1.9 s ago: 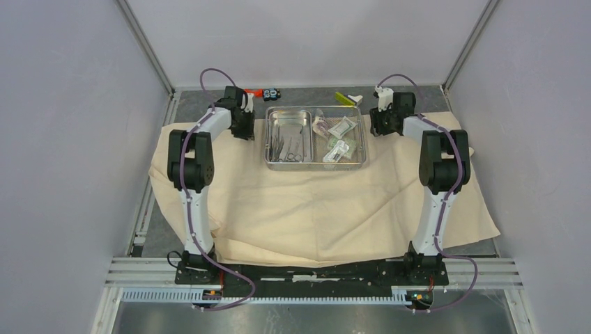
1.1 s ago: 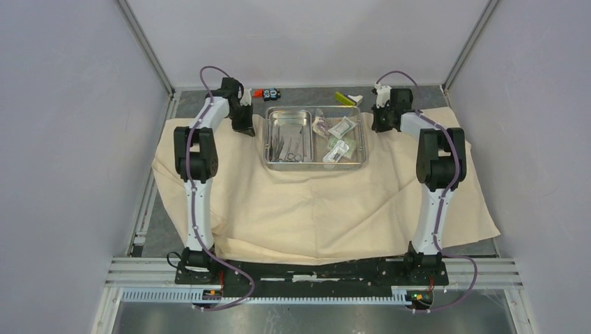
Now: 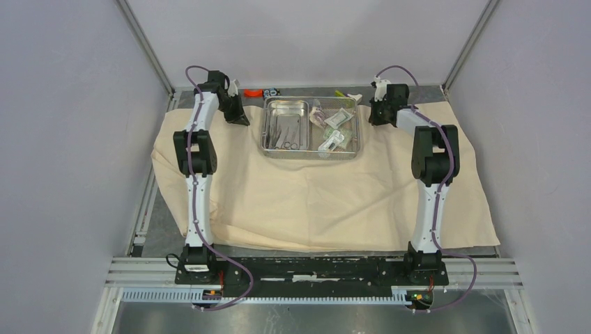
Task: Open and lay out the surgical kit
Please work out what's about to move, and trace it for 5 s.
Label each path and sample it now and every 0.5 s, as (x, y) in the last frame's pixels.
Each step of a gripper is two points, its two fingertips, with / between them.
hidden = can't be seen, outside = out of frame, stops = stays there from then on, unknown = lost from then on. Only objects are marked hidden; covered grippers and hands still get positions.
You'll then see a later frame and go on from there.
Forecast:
robot's left gripper: (248, 124)/(248, 124) (248, 124)/(248, 124) (247, 123)/(247, 123) (247, 123)/(247, 123) (247, 123)/(247, 123) (241, 120)/(241, 120) (230, 118)/(234, 116) (203, 115)/(223, 113) (204, 168)/(225, 172) (195, 188)/(217, 198) (199, 202)/(217, 216)
robot's right gripper: (370, 120)/(370, 120) (371, 118)/(371, 118) (371, 117)/(371, 117) (372, 116)/(372, 116) (372, 115)/(372, 115) (372, 115)/(372, 115) (374, 119)/(382, 117) (384, 122)/(406, 114) (389, 153)/(409, 140) (387, 161)/(407, 147) (386, 165)/(405, 150)

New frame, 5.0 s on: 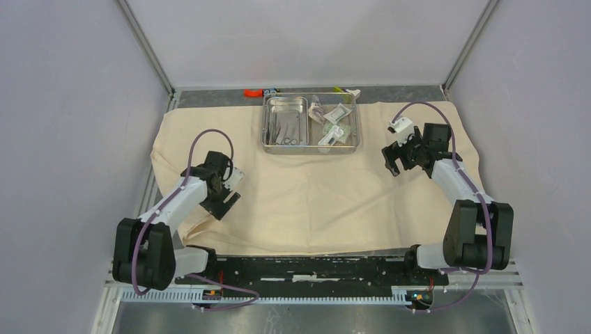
robot's left gripper: (198, 202)/(217, 216) (196, 212)/(198, 215) (166, 223)/(166, 223) (137, 242)/(158, 253) (146, 208)/(173, 218) (161, 229)/(184, 242) (158, 235)/(166, 239) (134, 248)/(141, 251) (113, 252)/(138, 256) (147, 178)/(175, 183) (175, 166)/(200, 171)
robot's right gripper: (386, 165)/(405, 150) (387, 165)/(406, 151) (385, 165)/(404, 151) (385, 161)/(403, 145) (388, 163)/(406, 147) (389, 169)/(407, 153) (389, 171)/(407, 156) (388, 171)/(406, 156) (388, 167)/(406, 152) (420, 171)/(442, 156) (430, 213)/(450, 198)

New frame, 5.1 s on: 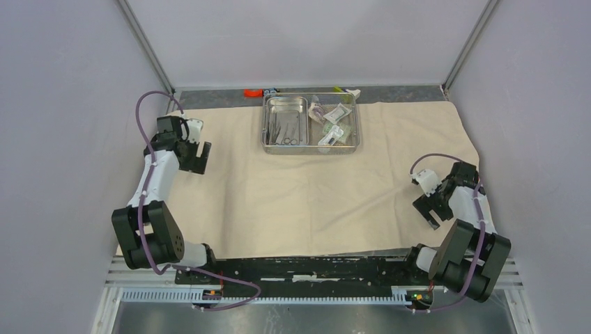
robot's left gripper: (176, 164)/(201, 169) (179, 162)/(203, 168) (181, 162)/(206, 168) (183, 162)/(207, 169) (181, 161)/(206, 167) (185, 161)/(209, 167) stops
robot's right gripper: (432, 224)/(451, 208) (449, 245)/(469, 227) (459, 251)/(479, 232) (462, 253)/(480, 235) (466, 244)/(477, 235) (475, 233)/(475, 233) (478, 212)/(478, 212) (491, 208)/(491, 208) (485, 228)/(489, 219) (471, 247)/(482, 229) (471, 256)/(486, 237)

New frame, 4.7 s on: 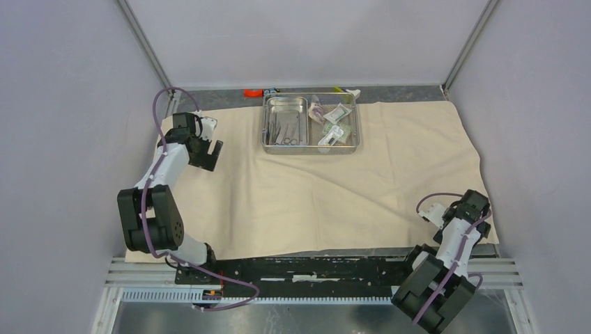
robot's right gripper: (469, 256)/(483, 236) (475, 251)/(489, 235) (487, 226)/(488, 226) (456, 187)/(456, 187) (452, 194)/(452, 194) (474, 215)/(476, 209) (465, 224)/(471, 211) (470, 239)/(481, 226) (480, 241)/(494, 232) (478, 249)/(493, 239) (482, 242)/(500, 234)

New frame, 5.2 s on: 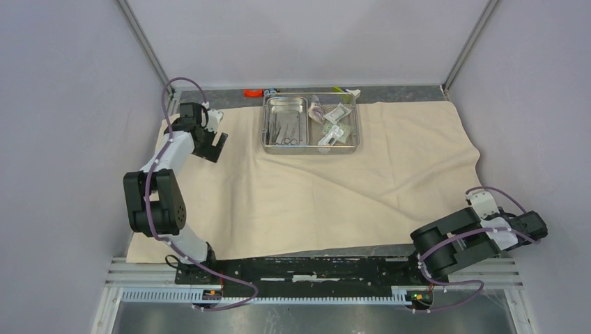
robot's left gripper: (192, 150)/(215, 158) (192, 150)/(215, 159) (193, 151)/(216, 160) (194, 151)/(216, 160) (193, 151)/(215, 160) (189, 150)/(211, 159) (185, 156)/(208, 161) (180, 165)/(202, 169) (173, 159)/(195, 163) (170, 164)/(192, 168) (171, 154)/(195, 158)
robot's right gripper: (482, 238)/(499, 233) (483, 233)/(502, 228) (483, 230)/(491, 228) (499, 223)/(499, 223) (490, 240)/(496, 235) (496, 230)/(510, 214) (428, 181)/(443, 166) (405, 173)/(419, 161) (404, 173)/(417, 160) (407, 164)/(422, 152) (407, 145)/(423, 136)

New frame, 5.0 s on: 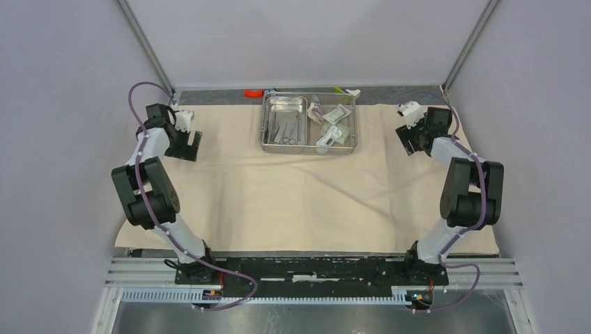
robot's left gripper: (172, 155)/(195, 159) (192, 132)/(214, 135) (204, 127)/(224, 126) (200, 130)/(221, 128) (197, 136)/(218, 134) (190, 155)/(213, 160) (189, 196)/(208, 208) (184, 203)/(203, 217) (184, 214)/(200, 230) (184, 222)/(199, 238) (181, 234)/(194, 252)
robot's right gripper: (407, 145)/(423, 136) (403, 122)/(419, 115) (394, 119)/(410, 114) (397, 115)/(413, 110) (405, 125)/(422, 119) (412, 159)/(429, 147) (409, 202)/(422, 187) (411, 202)/(424, 188) (419, 208)/(430, 192) (423, 213)/(434, 196) (429, 217)/(439, 200)

